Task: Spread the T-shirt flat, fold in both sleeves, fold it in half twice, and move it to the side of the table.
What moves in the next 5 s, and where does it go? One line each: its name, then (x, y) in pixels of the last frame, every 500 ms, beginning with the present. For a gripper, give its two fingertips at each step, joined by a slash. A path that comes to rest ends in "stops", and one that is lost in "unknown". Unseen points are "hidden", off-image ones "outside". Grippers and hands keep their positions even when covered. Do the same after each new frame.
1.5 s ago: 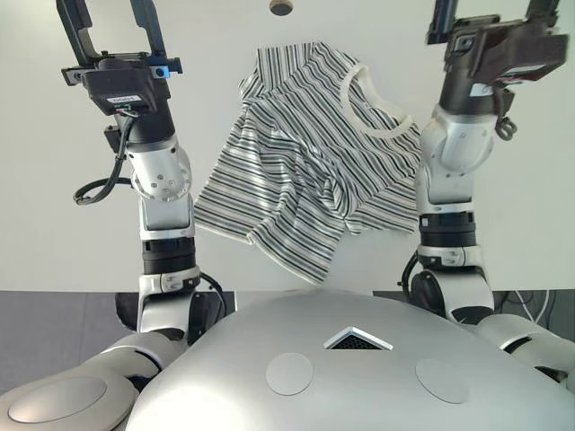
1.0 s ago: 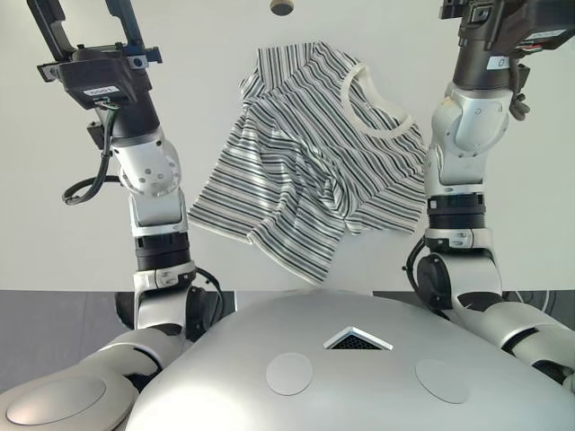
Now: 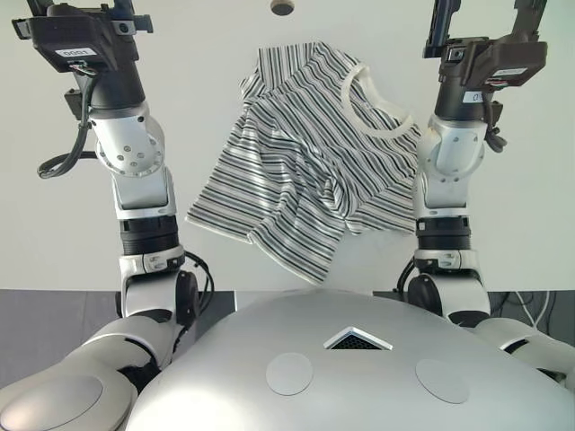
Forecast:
striped T-shirt: (308, 160) (308, 160) (308, 160) (308, 160) (314, 156) (321, 153) (324, 151) (319, 150) (313, 151) (313, 171) (313, 171)
left gripper: (9, 0)/(108, 0) (86, 59)/(153, 67) (163, 119)/(198, 133) (240, 178)/(243, 200) (252, 142)/(262, 171) (264, 107)/(281, 142) (243, 28)/(264, 59) (274, 81)/(272, 101) (253, 83)/(252, 101) (244, 113)/(249, 133) (223, 109)/(234, 131)
right gripper: (449, 0)/(542, 0) (431, 55)/(498, 42) (412, 110)/(454, 85) (394, 165)/(410, 127) (399, 111)/(418, 78) (405, 57)/(426, 29) (410, 82)/(430, 38) (362, 241)/(365, 198) (372, 265)/(373, 225) (392, 258)/(393, 217) (421, 168)/(444, 124)

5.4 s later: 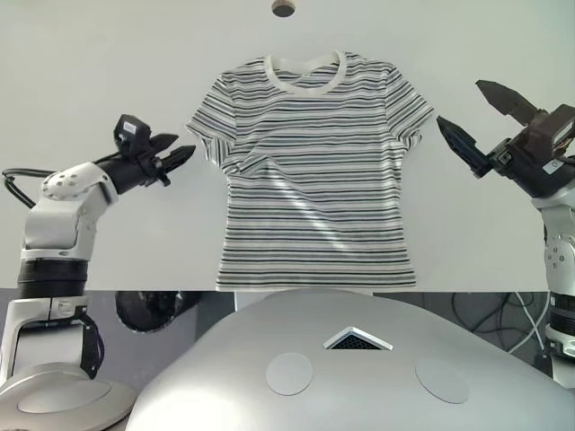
left gripper: (179, 136)/(196, 146) (190, 131)/(196, 132) (196, 119)/(200, 123) (197, 122)/(200, 127) (184, 116)/(188, 120) (200, 78)/(205, 83) (252, 94)/(256, 99) (269, 58)/(277, 66) (256, 55)/(266, 64) (249, 60)/(260, 69) (254, 62)/(265, 70)
right gripper: (438, 116)/(476, 82) (436, 128)/(474, 94) (428, 136)/(465, 103) (425, 140)/(462, 106) (421, 141)/(458, 107) (415, 142)/(450, 109) (402, 146)/(436, 112) (433, 122)/(466, 110) (420, 110)/(443, 106) (411, 107)/(422, 104) (407, 98)/(412, 95)

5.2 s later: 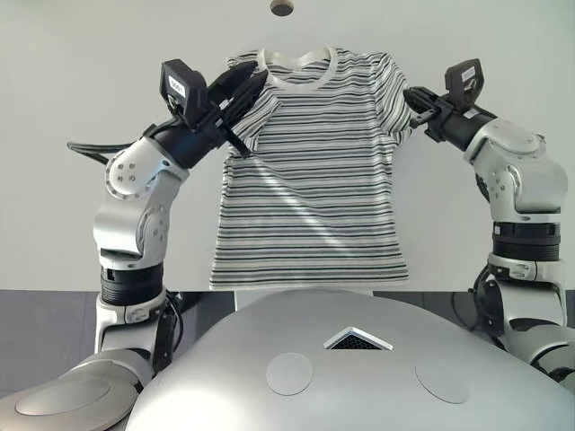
left gripper: (257, 62)/(268, 71) (266, 68)/(277, 77) (269, 67)/(280, 77) (241, 84)/(251, 94) (215, 241)/(215, 252) (210, 264)/(204, 273) (227, 265)/(223, 269) (229, 267)/(226, 270) (230, 265)/(227, 268) (232, 261)/(229, 265) (233, 257)/(229, 260)
right gripper: (403, 92)/(409, 89) (364, 103)/(368, 100) (325, 115)/(331, 108) (321, 145)/(336, 123) (426, 222)/(439, 194) (425, 223)/(439, 190) (421, 226)/(435, 193) (415, 259)/(415, 228) (410, 274)/(403, 249) (403, 278)/(396, 261) (401, 274)/(396, 269)

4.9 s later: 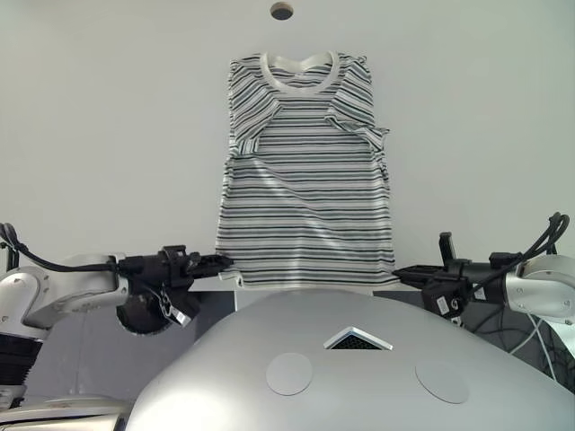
striped T-shirt: (306, 175) (309, 172) (307, 162) (305, 151) (307, 134) (305, 134) (305, 134) (366, 141) (341, 168) (307, 161) (308, 163)
left gripper: (234, 260)/(230, 264) (231, 242)/(226, 245) (211, 178)/(207, 184) (191, 114)/(189, 122) (193, 72)/(199, 86) (178, 53)/(205, 73) (164, 0)/(224, 0) (225, 0)/(257, 35) (235, 16)/(260, 54) (277, 92)/(287, 122) (289, 129)/(293, 154)
right gripper: (396, 277)/(392, 272) (420, 261)/(414, 256) (430, 207)/(425, 200) (441, 153)/(437, 145) (414, 72)/(418, 60) (389, 68)/(408, 41) (327, 110)/(334, 77) (411, 139)/(406, 110) (379, 182)/(372, 157) (341, 182)/(337, 153) (362, 176)/(368, 140)

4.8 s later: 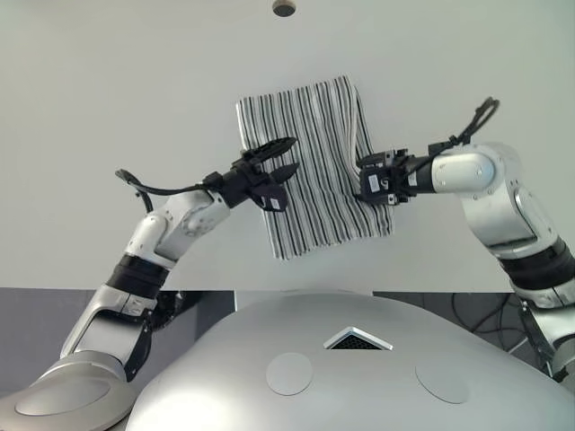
striped T-shirt: (314, 168) (297, 156) (297, 156) (297, 156) (297, 156) (297, 156) (297, 156) (297, 156) (300, 157) (306, 164) (324, 187)
left gripper: (297, 139)/(300, 163) (276, 113)/(282, 140) (259, 166)/(260, 188) (249, 211)/(245, 230) (265, 221)/(256, 239) (262, 222)/(258, 225) (263, 221)/(259, 224) (263, 221)/(259, 224) (267, 219)/(262, 222) stops
right gripper: (356, 197)/(356, 163) (370, 145)/(386, 106) (391, 175)/(406, 139) (407, 200)/(421, 166) (399, 204)/(408, 171) (384, 220)/(379, 189) (358, 229)/(341, 200) (359, 211)/(341, 179) (354, 215)/(343, 198) (358, 222)/(353, 218) (386, 224)/(380, 221)

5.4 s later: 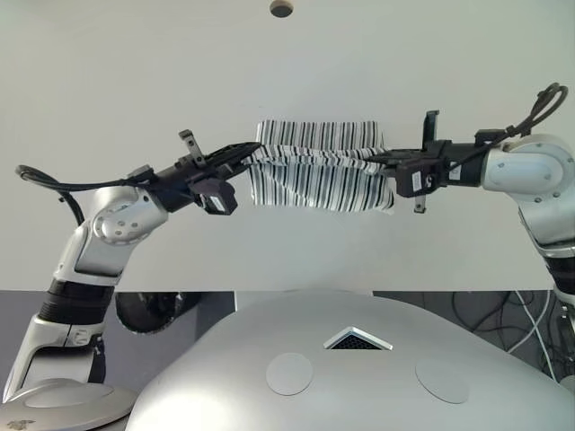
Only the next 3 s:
striped T-shirt: (322, 165) (324, 153) (326, 144) (327, 139) (375, 119) (546, 120) (551, 119)
left gripper: (261, 144)/(257, 149) (259, 127)/(262, 145) (249, 99)/(263, 129) (216, 35)/(249, 72) (192, 8)/(240, 47) (148, 2)/(207, 32) (124, 0)/(197, 5)
right gripper: (370, 162)/(366, 158) (365, 130)/(363, 117) (353, 109)/(354, 87) (322, 121)/(327, 101) (377, 113)/(382, 98) (545, 123)/(557, 110) (533, 21)/(572, 18)

